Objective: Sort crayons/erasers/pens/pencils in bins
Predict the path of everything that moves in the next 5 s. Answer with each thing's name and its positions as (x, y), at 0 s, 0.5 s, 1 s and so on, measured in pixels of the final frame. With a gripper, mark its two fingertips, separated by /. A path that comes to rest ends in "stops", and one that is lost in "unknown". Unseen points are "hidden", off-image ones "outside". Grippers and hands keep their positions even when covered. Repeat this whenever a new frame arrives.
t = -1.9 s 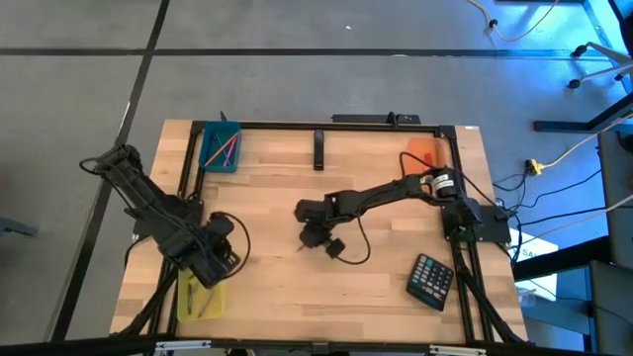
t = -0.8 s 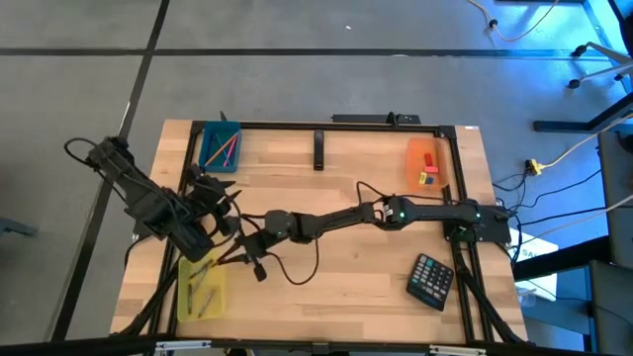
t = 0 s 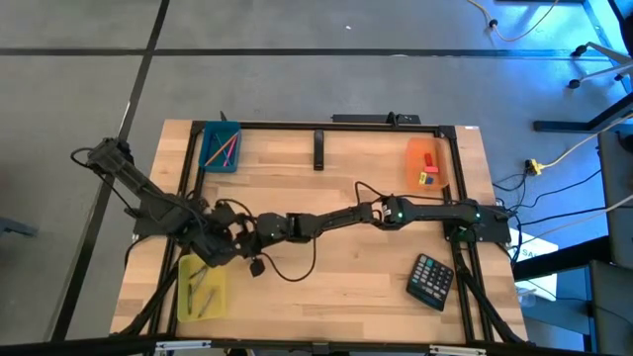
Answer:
robot's left gripper: (227, 229)/(231, 236) (219, 252)/(224, 258) (216, 254)/(220, 260) (216, 259)/(216, 259) (189, 273)/(190, 273) (186, 278)/(187, 279) (188, 272)/(191, 278) (237, 231)/(240, 238) (276, 224)/(278, 230) (294, 176)/(297, 183) (281, 177)/(282, 183)
robot's right gripper: (222, 254)/(221, 251) (223, 254)/(222, 252) (223, 254)/(222, 252) (223, 254)/(222, 252) (222, 251)/(220, 238) (224, 249)/(223, 234) (227, 239)/(226, 225) (249, 207)/(248, 203) (298, 189)/(298, 188) (341, 186)/(341, 185) (358, 185)/(358, 185)

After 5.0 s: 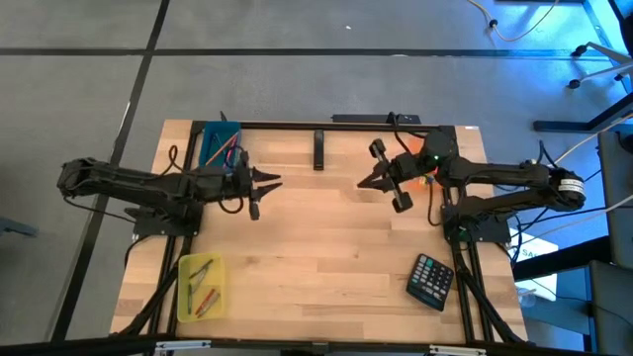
robot's left gripper: (281, 177)/(282, 183) (261, 187)/(261, 189) (249, 186)/(249, 186) (245, 186)/(245, 187) (250, 195)/(250, 195) stops
robot's right gripper: (358, 185)/(358, 185) (392, 188)/(392, 188) (404, 197)/(404, 196) (402, 203)/(402, 203) (401, 204)/(401, 204) (396, 204)/(396, 204) (398, 198)/(398, 198) (398, 205)/(398, 205) (390, 197)/(390, 196) (388, 199)/(388, 198) (388, 202)/(388, 200)

